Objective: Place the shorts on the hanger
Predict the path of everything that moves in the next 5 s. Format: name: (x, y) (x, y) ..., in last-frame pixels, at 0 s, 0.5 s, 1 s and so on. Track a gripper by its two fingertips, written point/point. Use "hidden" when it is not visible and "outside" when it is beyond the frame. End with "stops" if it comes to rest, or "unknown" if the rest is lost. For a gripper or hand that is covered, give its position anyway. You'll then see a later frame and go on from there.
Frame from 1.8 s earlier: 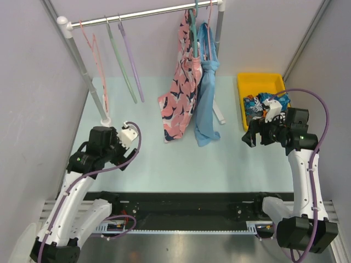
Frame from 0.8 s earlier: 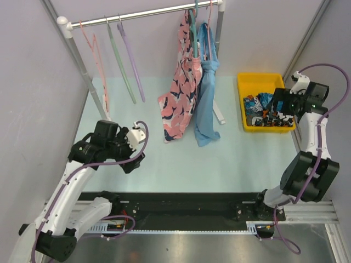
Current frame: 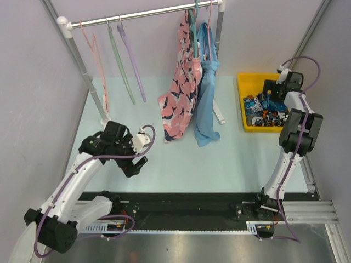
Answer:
teal patterned shorts: (273, 102) (273, 101) (262, 91) (242, 100) (209, 148) (196, 164) (185, 158) (182, 159) (181, 166) (176, 165) (176, 165)
robot's left gripper: (129, 156)/(138, 172) (129, 155)/(138, 171) (131, 148)/(140, 166) (134, 148)/(142, 169) (148, 141)/(155, 162) (151, 149)/(154, 171) (157, 152)/(160, 173) (169, 147)/(174, 167) (167, 149)/(170, 170) (173, 159)/(173, 159) (185, 137)/(185, 137)
robot's right gripper: (261, 97)/(277, 99) (272, 98)/(273, 98) (296, 68)/(297, 68) (248, 101)/(249, 100) (217, 141)/(218, 140) (203, 162)/(203, 160) (189, 154)/(189, 154) (181, 152)/(181, 152) (182, 172)/(182, 171) (189, 161)/(191, 148) (201, 146)/(207, 136)

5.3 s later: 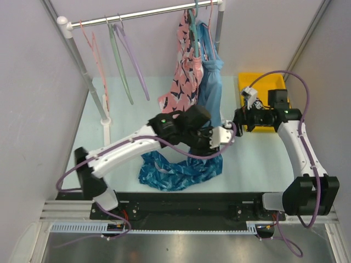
teal patterned shorts: (182, 171) (193, 178) (192, 176) (192, 176) (200, 171) (206, 172) (208, 176) (208, 177) (204, 159) (197, 143) (187, 161)
robot's left gripper: (209, 149)/(209, 156) (161, 159)/(160, 179) (137, 171)/(137, 191) (133, 169)/(135, 188) (142, 160)/(145, 179) (156, 153)/(159, 171) (181, 149)/(177, 167) (179, 167)/(177, 172) (165, 144)/(165, 144) (137, 114)/(137, 114) (152, 150)/(152, 150)
robot's right gripper: (224, 131)/(234, 123) (210, 149)/(215, 135) (164, 168)/(168, 151) (156, 156)/(157, 152) (185, 135)/(185, 135) (215, 162)/(215, 162) (223, 182)/(223, 182) (227, 180)/(227, 180) (224, 143)/(224, 143) (214, 100)/(214, 100) (210, 142)/(210, 142)

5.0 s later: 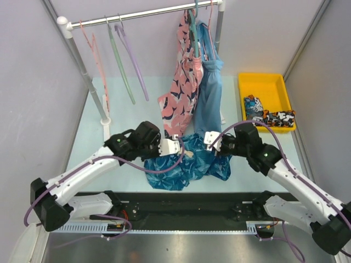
purple hanger: (132, 59) (132, 59) (132, 59) (132, 59) (132, 59) (130, 57) (125, 51) (135, 45) (150, 53) (171, 93) (189, 146)
green hanger: (121, 61) (121, 61) (121, 61) (121, 61) (121, 61) (119, 62) (116, 62) (114, 57) (115, 61) (117, 62) (110, 64)
robot's left gripper: (152, 150)/(152, 150) (156, 169)/(156, 175) (166, 139)/(167, 162) (118, 75)/(139, 96) (69, 82)/(100, 93) (68, 97)/(99, 104) (73, 98)/(102, 105) (78, 96)/(106, 104) (86, 96)/(112, 106) (121, 114)/(137, 133) (133, 136)/(142, 158)
robot's right gripper: (210, 143)/(210, 143) (210, 170)/(210, 165) (210, 161)/(215, 140) (184, 118)/(196, 101) (149, 93)/(163, 77) (138, 90)/(150, 78) (146, 77)/(147, 76) (152, 69)/(152, 69) (174, 77)/(174, 76) (205, 118)/(206, 118) (226, 162)/(226, 162)

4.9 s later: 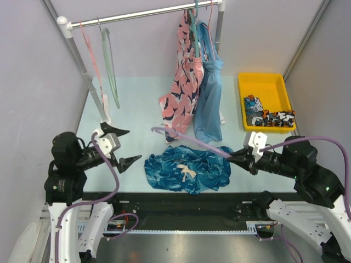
purple hanger: (190, 142) (185, 166) (185, 164) (188, 166) (189, 159) (192, 157) (219, 159) (228, 156) (227, 156) (225, 157) (222, 158)
green hanger: (110, 65) (109, 64) (110, 62) (109, 60) (110, 58) (110, 57) (108, 60) (110, 62) stops
robot's left gripper: (130, 131)/(141, 153) (140, 148)/(145, 169) (147, 162)/(147, 162) (148, 162)/(148, 162) (152, 156)/(152, 156) (154, 150)/(156, 159) (153, 144)/(156, 153) (156, 151)/(160, 161) (163, 155)/(164, 168) (167, 159)/(164, 173) (167, 156)/(164, 171)
robot's right gripper: (226, 155)/(226, 155) (222, 171)/(222, 170) (219, 169)/(220, 165) (205, 167)/(206, 146) (181, 158)/(182, 144) (182, 149)/(182, 149) (212, 154)/(212, 154) (214, 152)/(214, 152) (214, 151)/(214, 151) (214, 152)/(214, 152) (212, 154)/(212, 154)

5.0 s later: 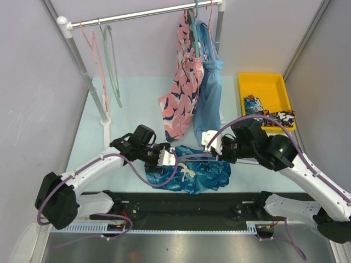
purple hanger: (222, 158) (222, 165) (218, 166) (213, 163) (209, 164) (206, 163) (200, 160) (194, 161) (190, 160) (191, 158) (186, 156)
green hanger: (112, 64) (116, 62) (117, 61) (115, 59) (117, 57) (117, 58) (117, 60) (117, 60) (117, 62) stops
robot's left gripper: (167, 156)/(164, 171) (164, 161)/(160, 173) (158, 169)/(156, 176) (158, 169)/(157, 171) (150, 156)/(150, 169) (151, 158)/(150, 166) (152, 157)/(152, 157) (153, 156)/(153, 159) (153, 151)/(152, 166) (158, 158)/(158, 160) (156, 163)/(157, 165)
robot's right gripper: (212, 154)/(212, 154) (212, 162)/(212, 162) (210, 159)/(210, 159) (202, 156)/(202, 156) (194, 158)/(194, 158) (194, 158)/(194, 158) (189, 153)/(189, 153) (183, 154)/(183, 154) (183, 155)/(183, 155) (185, 158)/(186, 148) (201, 179)/(199, 160)

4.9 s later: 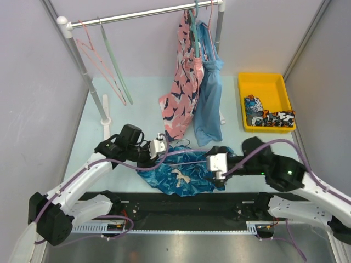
purple hanger: (186, 157) (190, 149) (189, 146) (188, 145) (189, 143) (185, 151) (181, 154) (181, 156) (179, 159) (180, 151) (179, 151)
green hanger: (116, 63) (113, 63) (112, 64) (111, 65) (110, 64) (110, 63) (110, 63) (110, 62) (110, 61) stops
robot's left gripper: (157, 164)/(157, 165) (157, 158)/(158, 160) (154, 157)/(155, 159) (153, 158)/(154, 159) (151, 157)/(151, 159) (145, 157)/(145, 159) (143, 158)/(143, 160) (149, 158)/(149, 160) (147, 160)/(147, 162) (149, 149)/(149, 151) (148, 148)/(148, 150)
robot's right gripper: (202, 176)/(201, 156) (198, 189)/(190, 174) (216, 177)/(212, 168) (224, 166)/(224, 166) (231, 160)/(231, 160) (235, 160)/(235, 160) (236, 159)/(236, 159) (229, 159)/(229, 159) (231, 163)/(230, 142) (211, 160)/(212, 142) (200, 155)/(200, 152)

